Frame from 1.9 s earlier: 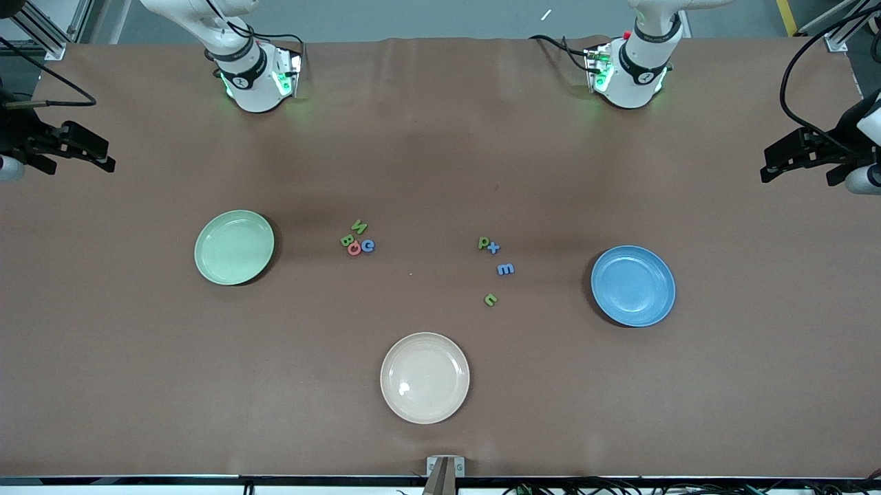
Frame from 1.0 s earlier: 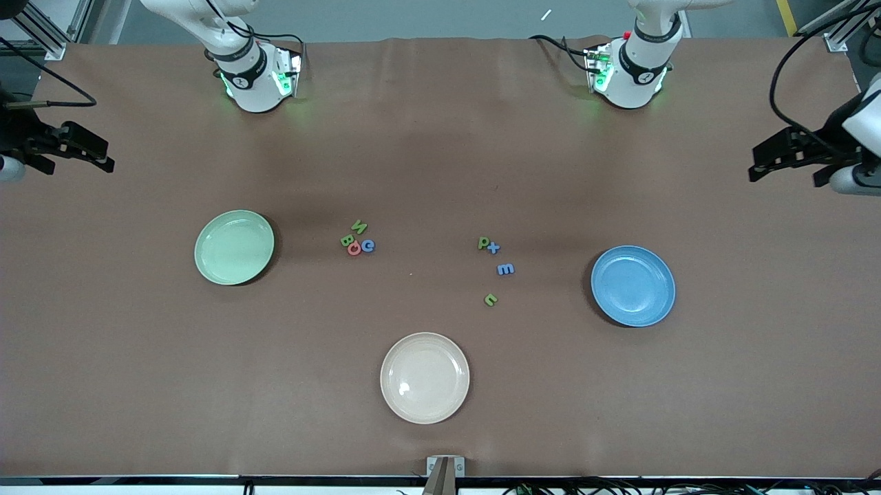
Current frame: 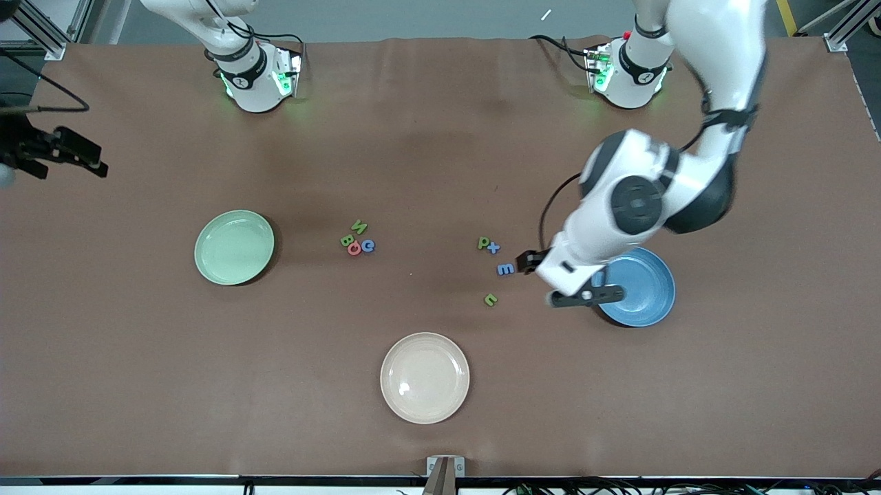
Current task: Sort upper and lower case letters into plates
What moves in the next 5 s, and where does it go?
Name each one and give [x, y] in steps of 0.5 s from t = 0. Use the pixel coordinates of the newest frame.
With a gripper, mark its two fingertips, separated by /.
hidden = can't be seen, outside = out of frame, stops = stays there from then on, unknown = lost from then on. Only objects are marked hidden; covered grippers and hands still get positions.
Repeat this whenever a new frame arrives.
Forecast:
robot's left gripper: [527, 271]/[569, 267] [485, 289]/[523, 284] [477, 300]/[512, 295] [478, 301]/[506, 297] [480, 304]/[500, 301] [481, 304]/[497, 302] [485, 307]/[497, 305] [544, 288]/[557, 286] [630, 270]/[644, 268] [653, 275]/[665, 274] [641, 277]/[653, 277]
robot's right gripper: [51, 175]/[106, 173] [80, 224]/[128, 224] [116, 220]/[157, 230] [205, 221]/[241, 241] [291, 211]/[321, 232] [332, 203]/[358, 224] [341, 211]/[365, 230] [348, 216]/[368, 231] [357, 222]/[367, 228] [349, 223]/[358, 231] [281, 222]/[292, 229]

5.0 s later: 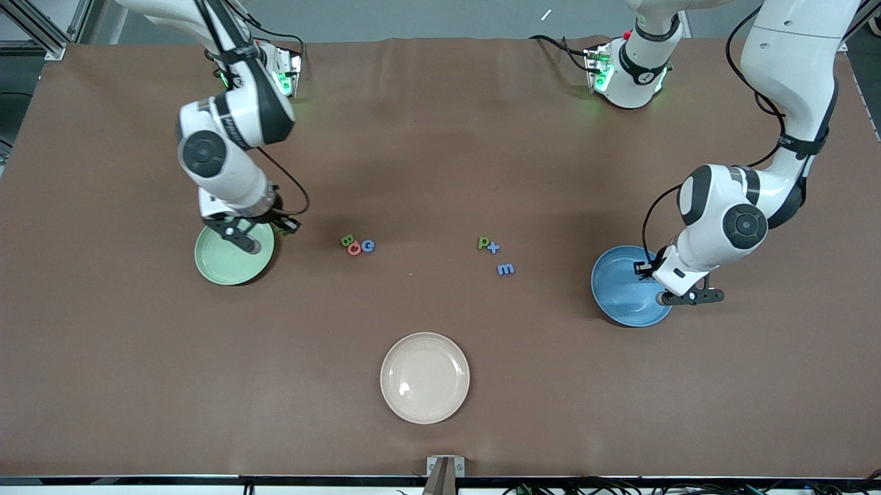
robot's left gripper: [641, 277]/[653, 277] [636, 275]/[647, 275] [633, 275]/[645, 274] [603, 277]/[639, 273] [534, 272]/[570, 263] [492, 273]/[525, 262] [486, 268]/[516, 258] [492, 271]/[517, 264] [498, 272]/[514, 268] [516, 285]/[531, 280] [578, 286]/[594, 282]
robot's right gripper: [280, 222]/[291, 229] [232, 221]/[243, 226] [232, 219]/[242, 224] [238, 221]/[248, 226] [228, 221]/[255, 231] [243, 219]/[275, 234] [291, 225]/[318, 244] [309, 226]/[333, 247] [318, 229]/[339, 251] [326, 227]/[347, 249] [336, 223]/[356, 245]

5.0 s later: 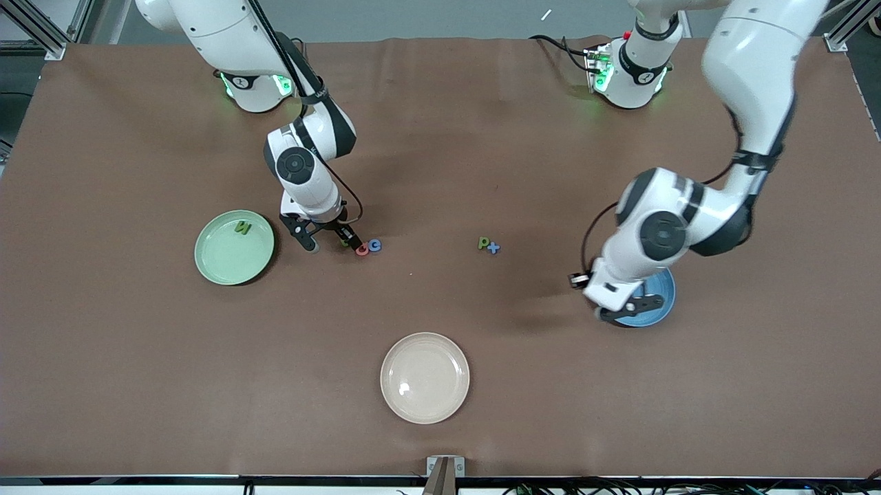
robot's left gripper: [579, 286]/[595, 281] [629, 283]/[645, 280] [648, 292]/[663, 289] [641, 297]/[656, 294] [629, 293]/[661, 287] [554, 269]/[589, 255] [495, 255]/[522, 232] [484, 253]/[508, 228] [482, 259]/[504, 235] [481, 255]/[499, 236] [486, 251]/[492, 244]
robot's right gripper: [336, 223]/[355, 245] [333, 227]/[352, 246] [337, 235]/[346, 244] [334, 235]/[342, 243] [275, 236]/[285, 244] [220, 236]/[232, 242] [228, 236]/[240, 241] [246, 237]/[257, 242] [238, 234]/[262, 244] [240, 231]/[271, 245] [302, 234]/[327, 257]

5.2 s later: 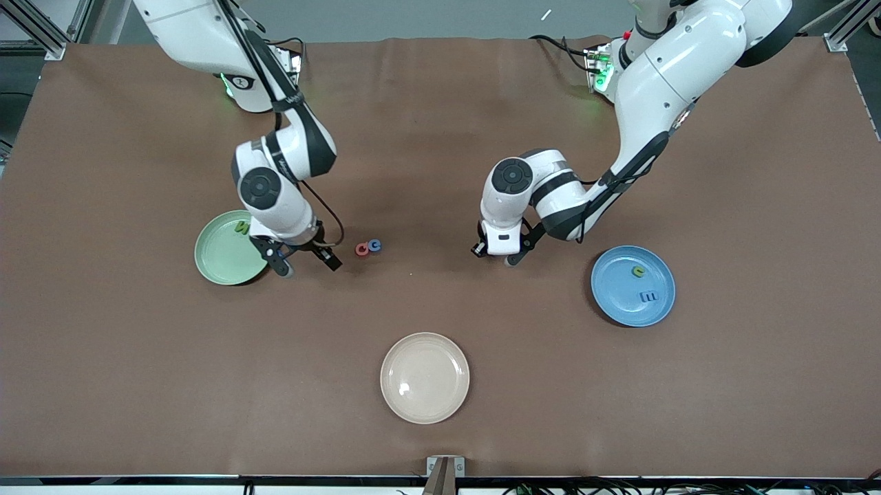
robot's left gripper: [486, 252]/[492, 245] [492, 262]/[498, 256] [534, 276]/[540, 269] [595, 275]/[602, 268] [617, 274]/[624, 269] [625, 287]/[633, 282] [621, 296]/[629, 291] [619, 297]/[627, 292] [612, 299]/[639, 284] [559, 261]/[595, 248] [467, 228]/[504, 227]
robot's right gripper: [314, 239]/[336, 264] [339, 246]/[358, 270] [349, 245]/[364, 264] [357, 243]/[370, 258] [357, 246]/[365, 256] [318, 242]/[327, 252] [257, 233]/[268, 241] [215, 240]/[226, 246] [211, 240]/[222, 246] [215, 240]/[226, 245] [209, 237]/[236, 248]

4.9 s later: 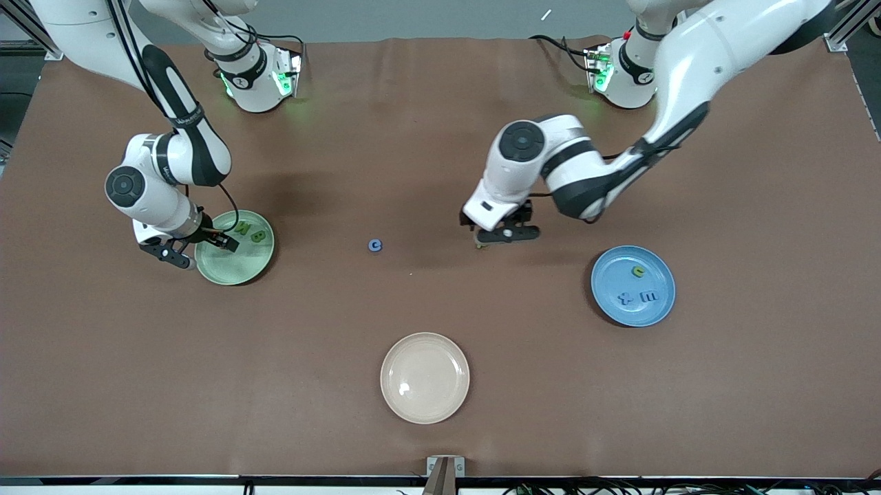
robot's left gripper: [472, 228]/[509, 225] [463, 225]/[497, 229] [472, 228]/[496, 231] [476, 234]/[495, 236] [475, 237]/[491, 239] [476, 238]/[486, 240] [480, 245]/[490, 246] [522, 249]/[533, 249] [580, 252]/[590, 252] [617, 253]/[628, 253] [620, 260]/[631, 261]
robot's right gripper: [210, 238]/[234, 248] [247, 236]/[277, 252] [305, 234]/[334, 252] [345, 238]/[372, 257] [363, 238]/[386, 257] [366, 240]/[387, 256] [368, 236]/[387, 251] [372, 240]/[382, 248] [356, 240]/[365, 249] [282, 248]/[294, 255] [225, 251]/[237, 256]

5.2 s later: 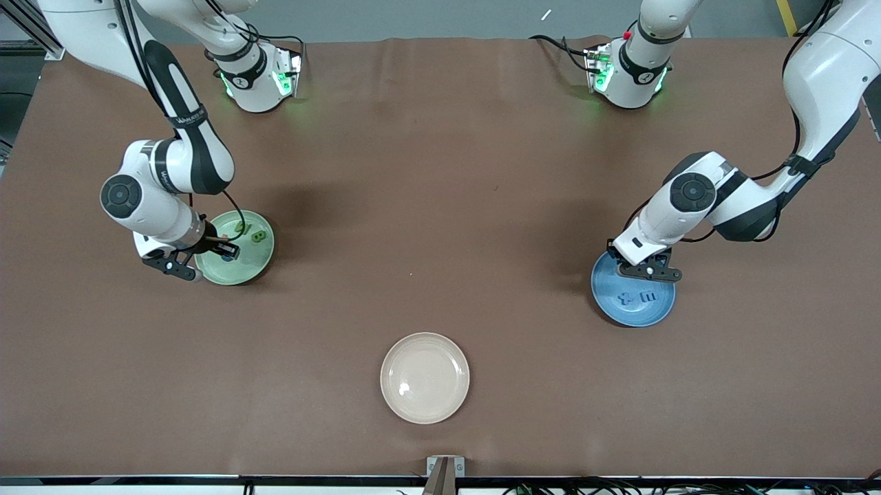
robot's left gripper: [620, 261]/[631, 263] [616, 261]/[627, 262] [615, 261]/[630, 263] [608, 268]/[645, 272] [612, 271]/[649, 275] [595, 270]/[631, 275] [594, 251]/[632, 256] [601, 249]/[641, 253] [700, 225]/[748, 226] [773, 172]/[830, 173] [782, 174]/[840, 174]
robot's right gripper: [224, 251]/[236, 256] [227, 252]/[239, 256] [229, 251]/[241, 255] [233, 250]/[245, 254] [220, 243]/[251, 253] [153, 238]/[195, 242] [66, 245]/[114, 243] [72, 248]/[121, 245] [86, 246]/[134, 244] [71, 242]/[122, 240] [92, 242]/[141, 239]

